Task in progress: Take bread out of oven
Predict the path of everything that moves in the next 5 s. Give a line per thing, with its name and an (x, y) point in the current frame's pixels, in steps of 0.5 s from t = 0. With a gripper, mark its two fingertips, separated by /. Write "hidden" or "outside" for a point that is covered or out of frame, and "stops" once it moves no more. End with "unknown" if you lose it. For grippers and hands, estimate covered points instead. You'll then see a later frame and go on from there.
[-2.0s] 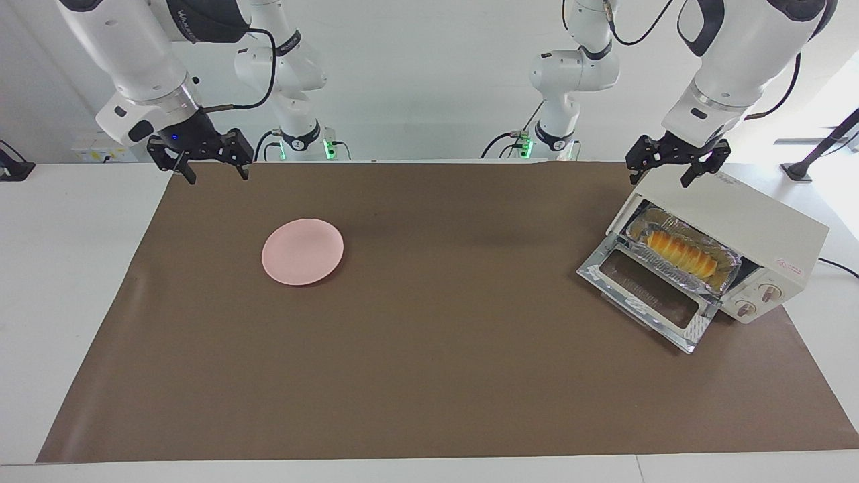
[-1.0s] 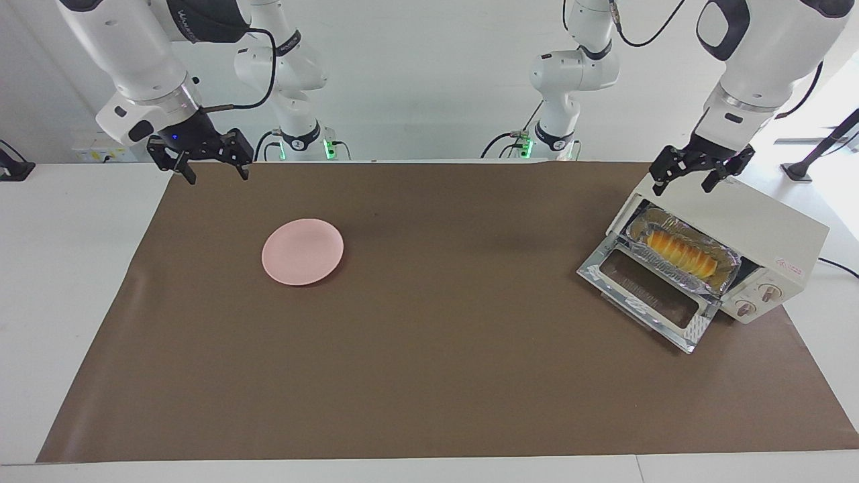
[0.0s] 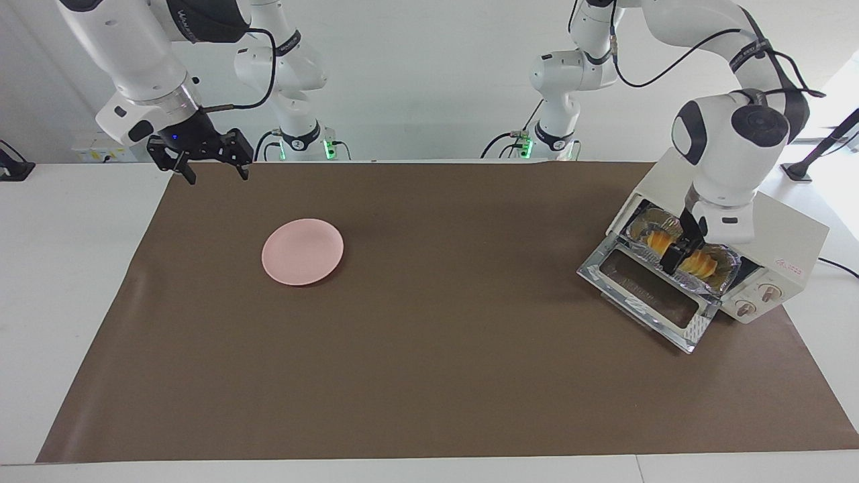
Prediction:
foil tray: (682, 250) (682, 250) (682, 256) (648, 276) (561, 287) (478, 288) stops
yellow ridged bread: (682, 254) (682, 254) (682, 261) (649, 283) (561, 296) (479, 295) stops
robot's left gripper: (667, 284)/(688, 257) (652, 291)/(666, 264) (664, 278)/(665, 277) (639, 289)/(640, 289) (511, 295)/(511, 295) (446, 290)/(447, 290) (447, 297)/(468, 296) (557, 283)/(598, 274) (634, 208)/(678, 202) (623, 179)/(667, 174) (625, 171)/(669, 167)
robot's right gripper: (195, 180)/(244, 176) (195, 180)/(244, 176) (195, 180)/(244, 176) (195, 179)/(244, 175) (194, 179)/(243, 175) (194, 179)/(242, 175) (196, 179)/(244, 175) (222, 188)/(270, 183) (336, 206)/(380, 202) (412, 254)/(451, 257) (423, 286)/(459, 289)

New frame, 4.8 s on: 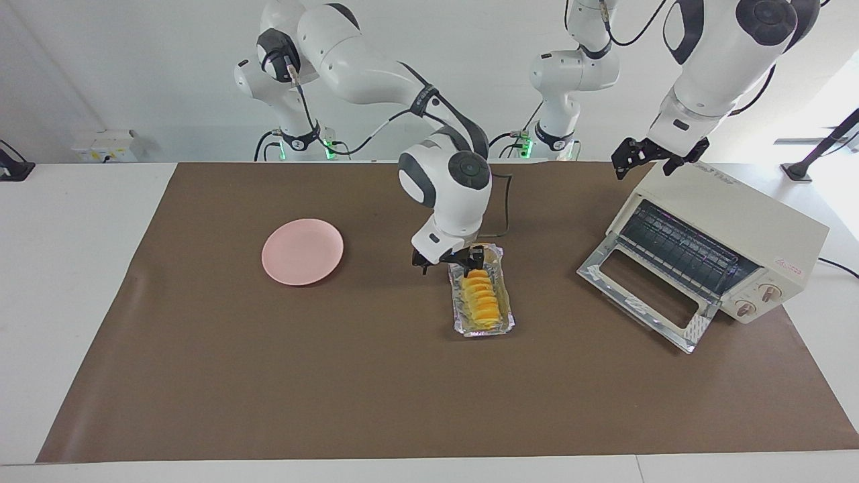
foil tray: (479, 290) (479, 290) (479, 290) (460, 299) (392, 318) (347, 336) (323, 347) (323, 347) (323, 347) (323, 347) (318, 342)
yellow ridged bread: (479, 297) (479, 297) (479, 297) (459, 306) (394, 327) (351, 343) (328, 352) stops
robot's right gripper: (426, 278)/(463, 281) (428, 287)/(458, 289) (450, 290)/(452, 290) (430, 294)/(431, 294) (359, 314)/(360, 314) (291, 344)/(292, 344) (292, 347)/(298, 346) (288, 340)/(315, 335) (300, 343)/(326, 337) (310, 347)/(330, 342) (317, 337)/(320, 336)

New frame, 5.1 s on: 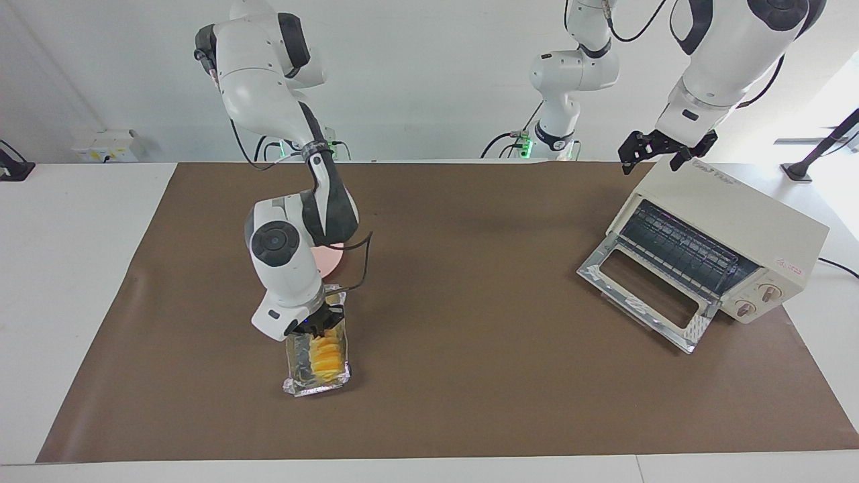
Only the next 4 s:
yellow ridged bread: (325, 346) (314, 288) (311, 261) (313, 251) stops
robot's right gripper: (315, 330)/(318, 329) (302, 274)/(305, 273) (307, 233)/(310, 232) (309, 243)/(311, 243) (307, 244)/(313, 243) (276, 235)/(312, 229) (237, 207)/(282, 199) (213, 171)/(260, 164) (210, 188)/(258, 181)

